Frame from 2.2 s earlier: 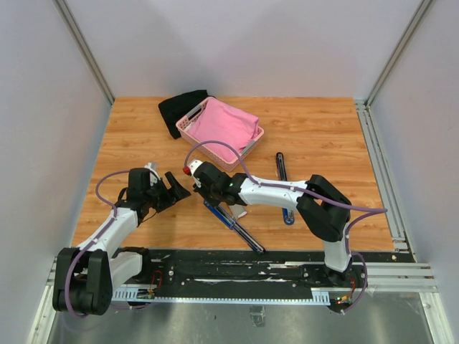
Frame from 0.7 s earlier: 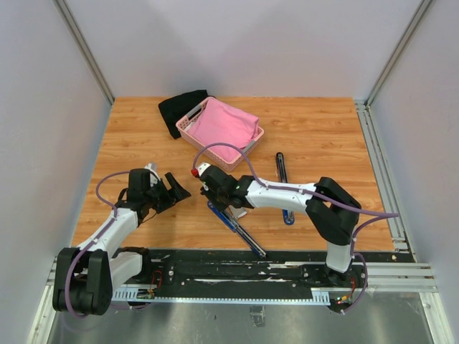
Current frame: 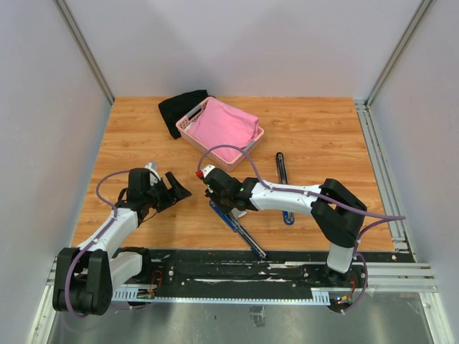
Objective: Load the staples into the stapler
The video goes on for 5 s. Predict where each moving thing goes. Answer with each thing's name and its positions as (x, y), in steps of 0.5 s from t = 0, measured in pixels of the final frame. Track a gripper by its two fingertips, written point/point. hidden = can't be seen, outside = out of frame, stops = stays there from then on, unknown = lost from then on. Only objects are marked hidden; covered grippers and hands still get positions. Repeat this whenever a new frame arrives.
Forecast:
robot's left gripper: (175, 202)/(190, 193) (175, 202)/(190, 193) (180, 201)/(194, 192) (182, 203)/(196, 195) (183, 204)/(197, 195) (183, 203)/(197, 194) (194, 191)/(209, 189) (232, 196)/(244, 205) (245, 226)/(247, 249) (245, 225)/(246, 248) (256, 230)/(256, 237)
robot's right gripper: (220, 207)/(222, 205) (219, 209)/(227, 202) (221, 201)/(228, 195) (220, 203)/(226, 197) (221, 203)/(227, 198) (224, 207)/(230, 203) (224, 198)/(233, 192) (265, 217)/(279, 211) (284, 202)/(301, 201) (283, 197)/(298, 198) (285, 194)/(300, 195)

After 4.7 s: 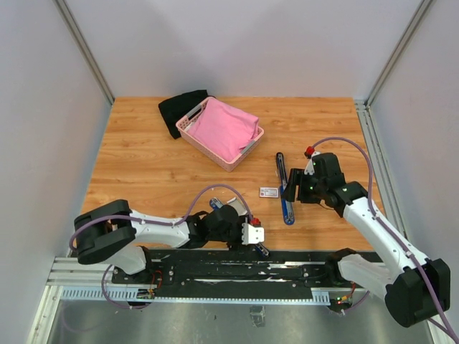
blue stapler: (240, 227) (241, 224) (240, 222) (239, 225) (239, 229) (233, 226) (236, 222) (237, 221) (239, 219) (245, 212) (253, 205)
small grey staple tray: (237, 207) (238, 207) hidden hidden hidden hidden hidden hidden hidden hidden (244, 192)
robot's left gripper: (251, 227)/(251, 244) (255, 232)/(255, 233) (250, 219)/(251, 219) (257, 212)/(263, 231) (264, 222)/(266, 232) (257, 220)/(258, 226) (258, 205)/(260, 210) (257, 203)/(260, 208) (259, 201)/(263, 206) (246, 190)/(259, 205) (216, 188)/(232, 197)
robot's right gripper: (283, 195)/(298, 196) (285, 194)/(300, 195) (277, 203)/(290, 208) (279, 203)/(291, 209) (281, 202)/(293, 208) (279, 204)/(291, 211) (271, 194)/(280, 202) (269, 193)/(274, 199) (271, 192)/(274, 196) (274, 186)/(277, 188) (277, 181)/(281, 181)

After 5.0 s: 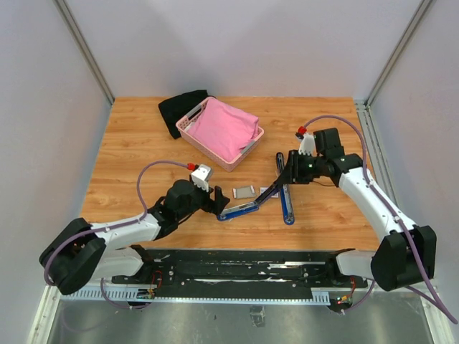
blue stapler: (253, 204) (260, 209) (262, 206) (260, 207) (251, 211) (244, 216) (244, 220) (245, 221) (246, 221) stops
robot's left gripper: (214, 190)/(230, 199) (220, 205)/(231, 211) (222, 212)/(231, 217) (227, 212)/(234, 216) (231, 215)/(235, 218) (231, 216)/(235, 218) (222, 210)/(230, 216) (218, 201)/(231, 209) (232, 215)/(244, 227) (235, 222)/(240, 227) (240, 222)/(245, 228)
robot's right gripper: (278, 181)/(282, 182) (283, 186)/(288, 186) (282, 185)/(287, 184) (275, 187)/(281, 185) (261, 192)/(267, 190) (246, 201)/(256, 197) (247, 196)/(260, 192) (265, 194)/(277, 191) (270, 200)/(282, 198) (274, 201)/(285, 200) (278, 204)/(291, 207)

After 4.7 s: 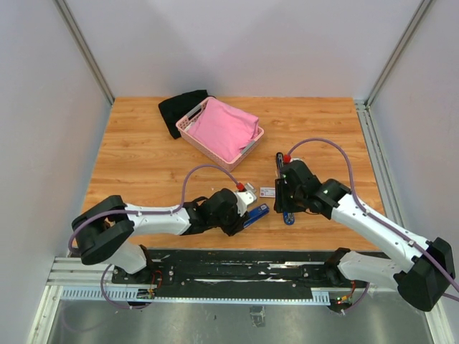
blue stapler: (250, 218) (249, 219) (248, 220) (249, 219) (251, 214) (254, 209) (258, 202) (261, 194) (259, 179) (258, 164) (256, 157)
robot's left gripper: (239, 222)/(243, 228) (236, 227)/(240, 232) (236, 224)/(240, 229) (236, 220)/(241, 225) (239, 214)/(243, 219) (242, 209)/(247, 214) (242, 206)/(250, 215) (235, 183)/(253, 195) (232, 169)/(245, 166) (235, 171)/(246, 166) (235, 169)/(244, 162)
robot's right gripper: (276, 207)/(286, 206) (276, 204)/(291, 209) (265, 208)/(278, 213) (260, 205)/(270, 212) (257, 201)/(266, 210) (257, 195)/(262, 203) (259, 190)/(262, 196) (265, 184)/(269, 191) (266, 157)/(268, 162) (265, 151)/(266, 155) (265, 146)/(266, 150)

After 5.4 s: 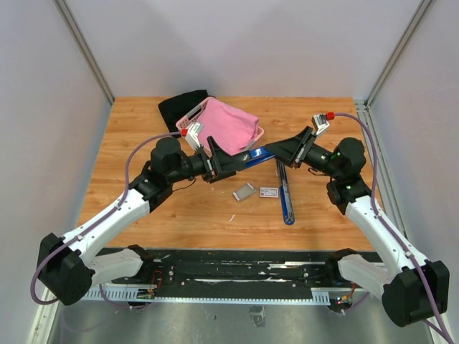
blue stapler: (256, 157) (252, 157) (251, 161) (249, 165) (249, 175) (249, 177) (244, 178) (203, 175) (166, 175) (162, 176) (162, 176)
robot's left gripper: (235, 172)/(245, 164) (243, 168)/(247, 161) (244, 167)/(246, 163) (237, 163)/(247, 163) (239, 157)/(254, 168) (246, 170)/(253, 176) (248, 172)/(253, 176) (198, 170)/(204, 170) (161, 175)/(166, 173) (149, 171)/(169, 164) (142, 156)/(165, 148)
robot's right gripper: (265, 147)/(266, 150) (261, 145)/(261, 148) (261, 141)/(261, 144) (258, 149)/(259, 153) (257, 160)/(260, 165) (254, 160)/(257, 165) (255, 162)/(259, 166) (271, 158)/(284, 160) (286, 173)/(306, 174) (287, 188)/(306, 188) (284, 199)/(299, 197)

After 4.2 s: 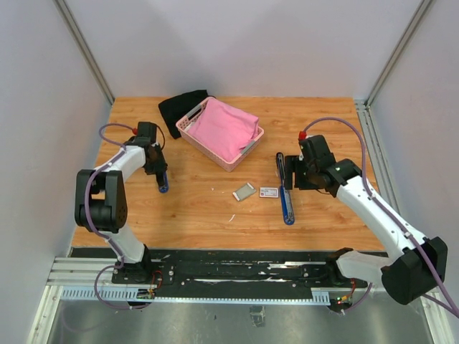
blue stapler: (285, 188) (285, 188) (285, 188) (285, 188) (285, 188) (286, 188) (286, 191) (277, 195) (246, 203) (236, 206) (232, 208)
robot's left gripper: (157, 172)/(163, 170) (143, 161)/(165, 153) (146, 160)/(168, 151) (150, 162)/(171, 153) (150, 164)/(171, 155) (151, 165)/(172, 156) (151, 163)/(172, 156) (164, 173)/(183, 167) (189, 186)/(202, 178) (197, 185)/(209, 176) (200, 186)/(207, 180)
robot's right gripper: (286, 184)/(305, 184) (287, 195)/(305, 194) (279, 184)/(292, 182) (278, 172)/(286, 170) (280, 171)/(289, 169) (282, 174)/(289, 173) (280, 177)/(285, 176) (268, 182)/(273, 180) (232, 192)/(236, 189) (218, 198)/(221, 194) (216, 200)/(219, 195)

